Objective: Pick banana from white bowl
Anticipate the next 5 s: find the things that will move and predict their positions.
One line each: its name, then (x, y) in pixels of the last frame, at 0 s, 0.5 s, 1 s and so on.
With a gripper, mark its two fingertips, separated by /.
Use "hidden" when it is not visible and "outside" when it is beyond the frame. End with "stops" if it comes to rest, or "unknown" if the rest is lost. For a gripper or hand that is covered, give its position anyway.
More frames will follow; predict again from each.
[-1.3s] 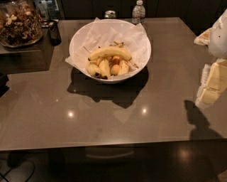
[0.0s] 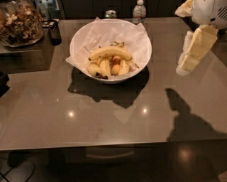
robot gripper: (176, 13)/(181, 73) (166, 3)/(172, 61) (168, 1)/(171, 59) (153, 7)/(157, 57) (138, 13)/(143, 56) (126, 19)/(131, 55) (118, 28)/(123, 58) (112, 36)/(116, 58) (110, 39)/(113, 58) (110, 44)/(114, 61) (111, 45)/(112, 61)

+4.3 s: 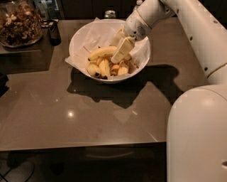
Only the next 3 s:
long yellow banana: (111, 54) (110, 54) (110, 54) (112, 51) (114, 44) (117, 46) (120, 48)
robot gripper: (110, 43)/(114, 61) (111, 45)/(113, 61) (112, 46)/(112, 59) (114, 44)/(114, 55) (115, 37)/(116, 49) (119, 38)/(120, 51) (124, 38)/(123, 54)

